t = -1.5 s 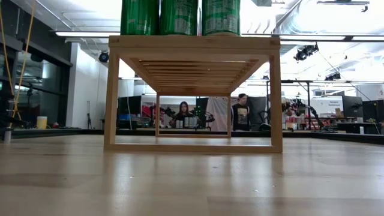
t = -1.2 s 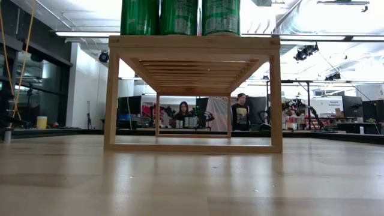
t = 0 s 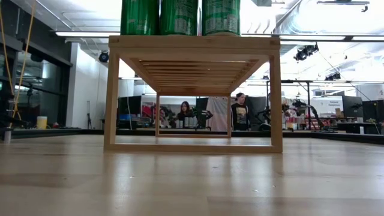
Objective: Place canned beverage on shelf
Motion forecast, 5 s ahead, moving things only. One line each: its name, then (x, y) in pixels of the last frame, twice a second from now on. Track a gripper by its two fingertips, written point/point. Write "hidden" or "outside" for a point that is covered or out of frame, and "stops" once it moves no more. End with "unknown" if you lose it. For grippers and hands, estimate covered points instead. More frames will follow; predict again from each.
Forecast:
silver beverage can: hidden hidden (326, 2) (257, 6) (233, 1) (239, 10) (245, 18) (244, 22) (241, 25) (237, 27) hidden
robot's right gripper: outside outside outside outside outside outside (241, 4)/(247, 10) (233, 25)/(242, 33) (232, 32)/(240, 39) (229, 32)/(236, 40) (219, 28)/(226, 37)

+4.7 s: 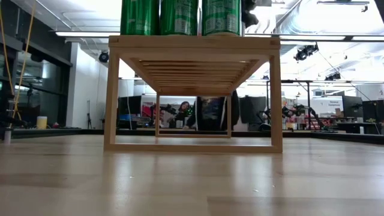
robot's right gripper: (227, 31)/(233, 40) (215, 26)/(222, 35) (208, 11)/(213, 20) outside (254, 43)/(254, 43) (242, 66)/(242, 66) (233, 61)/(233, 61) (230, 58)/(230, 58) (235, 62)/(235, 62) (227, 54)/(227, 54) (225, 50)/(225, 50)

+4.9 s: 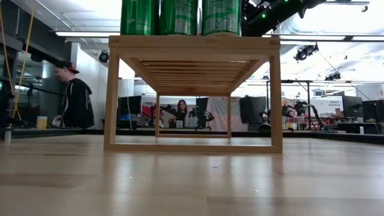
robot's left gripper: outside outside outside outside outside outside (116, 10)/outside (110, 29)/outside (105, 52)/(102, 21) (106, 58)/(104, 29) (106, 58)/(104, 29)
robot's right gripper: (225, 49)/(225, 49) (229, 55)/(229, 55) (223, 72)/(223, 72) (219, 72)/(219, 72) (251, 49)/(251, 49) (258, 21)/(258, 21) (258, 20)/(258, 20) (261, 21)/(261, 21) (271, 14)/(271, 14) (281, 4)/(281, 4) (284, 15)/(284, 15)

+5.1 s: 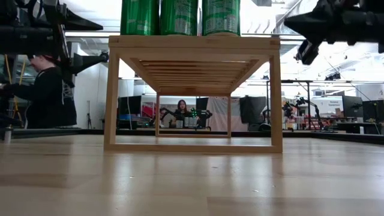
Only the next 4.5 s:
robot's left gripper: (106, 58)/(104, 29) (106, 58)/(104, 29) (106, 58)/(104, 29) (106, 58)/(104, 29) (106, 58)/(104, 29) (106, 59)/(104, 29) (105, 61)/(104, 32) (105, 68)/(105, 41) (105, 64)/(104, 41) (105, 55)/(87, 40)
robot's right gripper: (284, 21)/(284, 21) (293, 26)/(293, 26) (291, 54)/(291, 54) (298, 84)/(298, 84) (299, 87)/(299, 87) (304, 74)/(304, 74) (307, 40)/(307, 40) (310, 50)/(310, 50) stops

